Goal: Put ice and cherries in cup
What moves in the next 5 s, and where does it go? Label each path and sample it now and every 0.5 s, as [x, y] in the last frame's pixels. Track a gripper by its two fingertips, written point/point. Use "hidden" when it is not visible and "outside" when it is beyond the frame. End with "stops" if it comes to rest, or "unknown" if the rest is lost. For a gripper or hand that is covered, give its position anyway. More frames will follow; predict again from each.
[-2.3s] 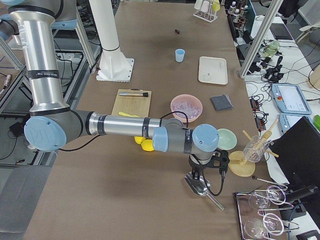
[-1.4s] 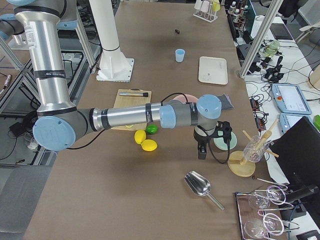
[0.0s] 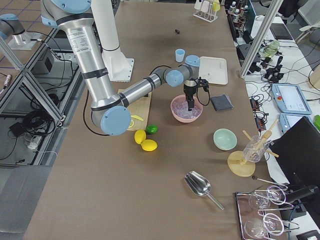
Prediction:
clear ice cube: [190, 107] [190, 107] [190, 107] [190, 107] [190, 107] [190, 107] [190, 107] [190, 107] [196, 99] [193, 80] [189, 58]
robot's right gripper: [187, 102]/[190, 111] [185, 106]/[187, 114] [185, 108]/[187, 113] [188, 106]/[189, 108] [190, 104]/[190, 107] [190, 100]/[192, 109] [189, 102]/[191, 110] [190, 105]/[190, 108] [195, 98]/[195, 101] [197, 76]/[197, 79] [189, 52]/[188, 54]

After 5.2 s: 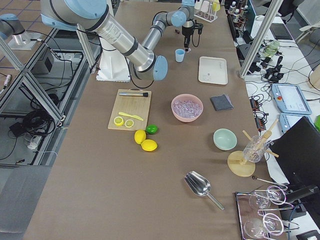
clear ice cube: [187, 51] [184, 51] [181, 51] hidden hidden hidden hidden hidden hidden hidden hidden
clear ice cube: [193, 109] [193, 109] [193, 109] [193, 109] [193, 109] [193, 109] [193, 108] [195, 104] [196, 99] [194, 86] [188, 67]
robot's right gripper: [186, 46]/[186, 48] [183, 45]/[183, 47] [182, 44]/[181, 50] [188, 63]/[188, 71] [196, 97]/[199, 106] [194, 101]/[197, 111] [190, 102]/[193, 110] [190, 107]/[192, 111] [194, 103]/[194, 105] [197, 79]/[197, 81] [189, 54]/[189, 55]

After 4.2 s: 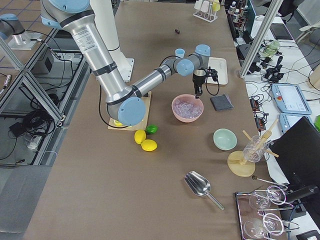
clear ice cube: [197, 97] [191, 78] [186, 59] hidden hidden hidden hidden hidden hidden hidden hidden
robot's right gripper: [196, 96]/[197, 98] [194, 66]/[194, 68] [185, 50]/[185, 51] [182, 48]/[182, 50] [184, 45]/[183, 50] [185, 65]/[185, 73] [186, 100]/[188, 108] [186, 105]/[188, 114] [184, 106]/[186, 113] [182, 106]/[183, 112] [182, 108]/[182, 111]

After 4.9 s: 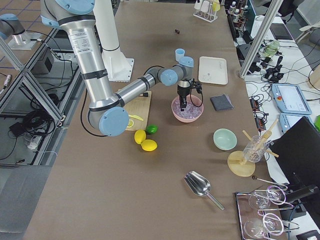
clear ice cube: [184, 114] [184, 114] [184, 114] [184, 114] [184, 114] [184, 114] [184, 114] [185, 111] [191, 96] [194, 75] [192, 61]
robot's right gripper: [182, 108]/[182, 111] [182, 108]/[182, 110] [183, 106]/[184, 108] [185, 108]/[186, 111] [184, 112]/[185, 115] [183, 112]/[185, 116] [183, 112]/[184, 116] [183, 113]/[184, 115] [190, 99]/[191, 101] [195, 70]/[195, 72] [189, 52]/[189, 54]

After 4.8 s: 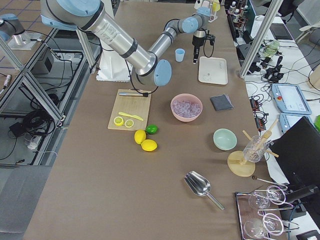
clear ice cube: [194, 63] [190, 59] [185, 55] [181, 51] hidden hidden hidden hidden hidden hidden hidden
pair of dark cherries: hidden hidden hidden hidden hidden hidden [177, 32] [177, 32] [177, 32] [178, 32] [183, 36]
robot's left gripper: outside/[198, 4] [199, 0]/[198, 4] [199, 0]/[198, 4] [199, 3]/[198, 8] [194, 19]/[193, 24] [185, 28]/[182, 32] [180, 28]/[178, 32] [179, 29]/[177, 32] [178, 31]/[177, 32] [181, 31]/[180, 32] [196, 29]/[196, 31]
robot's right gripper: [194, 58]/[194, 60] [185, 48]/[185, 50] [183, 47]/[183, 49] [181, 45]/[181, 51] [187, 58]/[187, 67] [196, 91]/[198, 102] [199, 116]/[201, 130] [199, 135]/[200, 150] [197, 139]/[198, 154] stops

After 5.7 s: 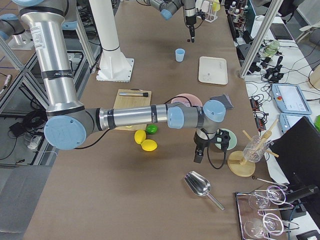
pair of dark cherries: [190, 41] [189, 42] [188, 43] [187, 45] [185, 46] [182, 47] hidden hidden hidden hidden hidden
robot's left gripper: [192, 40]/[192, 42] [190, 42]/[190, 44] [189, 43]/[190, 44] [189, 44]/[189, 46] [185, 46]/[185, 47] [184, 46]/[184, 48] [183, 41]/[184, 46] [189, 27]/[188, 32] [196, 6]/[195, 10] [193, 2]/[192, 6] [190, 2]/[190, 6]
robot's right gripper: [198, 145]/[196, 161] [201, 154]/[201, 171] [195, 156]/[195, 173] [183, 151]/[184, 167] [183, 150]/[184, 166] [183, 151]/[184, 167] [184, 151]/[185, 167] [185, 150]/[186, 166] stops

